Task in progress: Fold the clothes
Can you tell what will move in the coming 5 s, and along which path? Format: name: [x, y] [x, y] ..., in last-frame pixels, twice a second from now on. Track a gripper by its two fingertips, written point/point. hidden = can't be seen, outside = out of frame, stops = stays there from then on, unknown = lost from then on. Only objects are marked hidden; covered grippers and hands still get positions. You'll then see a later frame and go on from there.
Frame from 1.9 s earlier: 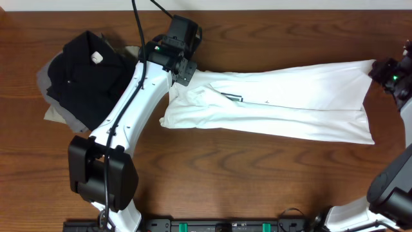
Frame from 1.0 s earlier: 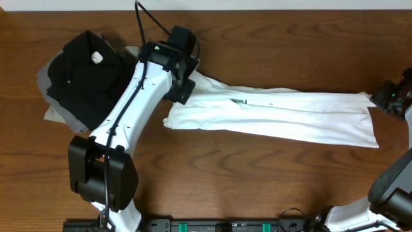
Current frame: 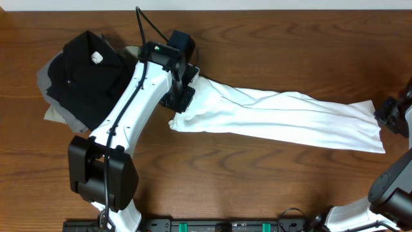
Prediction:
white shirt: [272, 117] [272, 117] [272, 117] [272, 117] [314, 110] [291, 110] [281, 113] stops
robot's left gripper: [170, 103]/[181, 108] [172, 89]/[188, 97] [174, 82]/[192, 90] [175, 79]/[192, 88] [167, 76]/[185, 84] [156, 75]/[174, 81] [155, 77]/[174, 83] [157, 77]/[175, 83] [172, 85]/[191, 87] [207, 102]/[227, 102] [221, 112]/[241, 108]
robot's right gripper: [390, 124]/[392, 126] [379, 107]/[397, 123] [367, 119]/[382, 129] [368, 125]/[368, 125] outside [337, 77]/[337, 77] [279, 96]/[284, 96] [290, 89]/[294, 89] [272, 102]/[275, 103] [266, 82]/[273, 81] [277, 79]/[284, 78]

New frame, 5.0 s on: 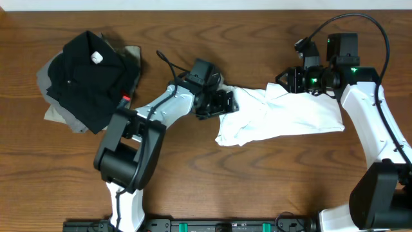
white shirt: [279, 115] [272, 118] [218, 104] [224, 110] [241, 114] [240, 114] [245, 114] [250, 115] [251, 115] [249, 115] [247, 114]
robot's left gripper: [221, 112]/[241, 108] [235, 121]/[235, 121] [179, 85]/[180, 85] [211, 95]/[212, 95] [226, 108]/[227, 108] [215, 88]/[216, 88] [225, 76]/[226, 77] [257, 102]/[258, 103] [260, 106]/[273, 115] [251, 103]/[263, 111] [227, 90]/[241, 98]
robot's right gripper: [277, 79]/[284, 78] [279, 79]/[286, 78] [279, 77]/[286, 76] [279, 77]/[286, 76] [288, 81]/[297, 82] [276, 100]/[281, 102] [267, 109]/[269, 110] [265, 109]/[268, 110] [265, 109]/[268, 110] [265, 109]/[268, 110] [285, 99]/[291, 101]

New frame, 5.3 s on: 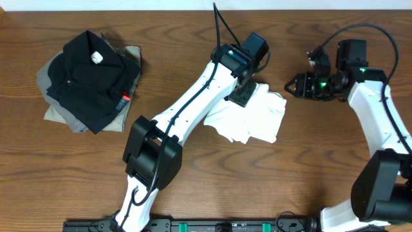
white shirt: [247, 114] [247, 114] [247, 114] [264, 112] [281, 110] [284, 110] [284, 110] [284, 110] [285, 111] [287, 110] [292, 103]
robot's left gripper: [227, 89]/[242, 98] [225, 90]/[240, 99] [224, 90]/[240, 99] [222, 88]/[240, 98] [225, 90]/[245, 100] [242, 89]/[252, 94] [252, 109]/[260, 112] [249, 114]/[257, 118] [233, 83]/[254, 92] [211, 73]/[232, 79] [211, 71]/[233, 77]
robot's right gripper: [284, 87]/[294, 89] [254, 91]/[266, 92] [264, 87]/[264, 87] [291, 85]/[291, 85] [312, 99]/[315, 100] [314, 100]/[320, 102] [290, 90]/[296, 92] [294, 112]/[295, 112] [299, 94]/[301, 95] [274, 112]/[274, 112] [284, 100]/[284, 100]

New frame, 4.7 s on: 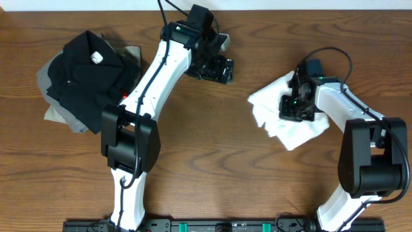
white shirt: [289, 110] [294, 98] [294, 98] [294, 98] [294, 98] [294, 101] [294, 104] [296, 109] [298, 112] [298, 114] [273, 115]
robot's left gripper: [211, 73]/[232, 79] [211, 72]/[233, 78] [208, 73]/[230, 78] [237, 90]/[256, 103] [273, 102]/[280, 126] [238, 82]/[251, 100] [245, 75]/[260, 92] [264, 84]/[276, 98] [280, 98]/[291, 112] [278, 112]/[278, 112] [236, 113]/[242, 113]
robot's right gripper: [285, 115]/[285, 115] [266, 110]/[266, 110] [264, 102]/[266, 101] [304, 95]/[315, 99] [309, 108]/[316, 112] [299, 109]/[299, 109] [303, 127]/[303, 127] [305, 130]/[305, 130] [308, 134]/[308, 134] [310, 134]/[310, 134] [295, 127]/[298, 128]

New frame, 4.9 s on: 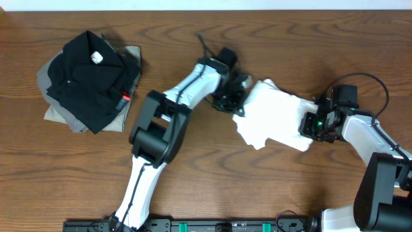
white shirt: [274, 115] [272, 116] [285, 126] [281, 126] [276, 122] [270, 118] [265, 117] stops
robot's left gripper: [241, 114]/[243, 114] [241, 119]/[241, 119] [253, 133]/[255, 133] [236, 106]/[244, 107] [191, 86]/[201, 86] [177, 79]/[187, 79] [172, 80]/[182, 80] [167, 79]/[176, 79] [150, 64]/[164, 64] [169, 68]/[186, 71] [234, 99]/[246, 108]
robot's right gripper: [297, 128]/[300, 129] [288, 118]/[294, 120] [283, 114]/[295, 117] [280, 121]/[286, 122] [268, 101]/[268, 101] [222, 100]/[227, 100] [231, 93]/[235, 94] [251, 106]/[251, 106] [226, 114]/[226, 114] [246, 105]/[248, 106] [317, 79]/[328, 86]

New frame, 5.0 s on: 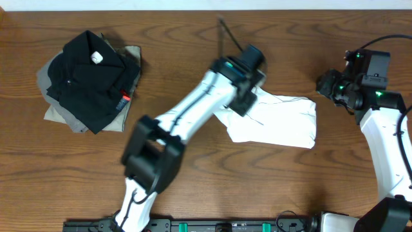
white shirt: [265, 117] [265, 117] [259, 118] [250, 118] [250, 118] [250, 118] [248, 119] stops
robot's left gripper: [234, 99]/[246, 108] [234, 101]/[235, 101] [196, 107]/[198, 109] [178, 104]/[186, 107] [212, 98]/[225, 103] [242, 105]/[259, 122] [243, 122]/[244, 123] [226, 125]/[227, 126] [243, 118]/[253, 127] [250, 121]/[254, 126] [225, 129]/[226, 130]
robot's right gripper: [317, 79]/[328, 86] [317, 79]/[328, 86] [316, 81]/[327, 88] [279, 101]/[284, 103] [262, 112]/[268, 112] [289, 97]/[298, 102] stops

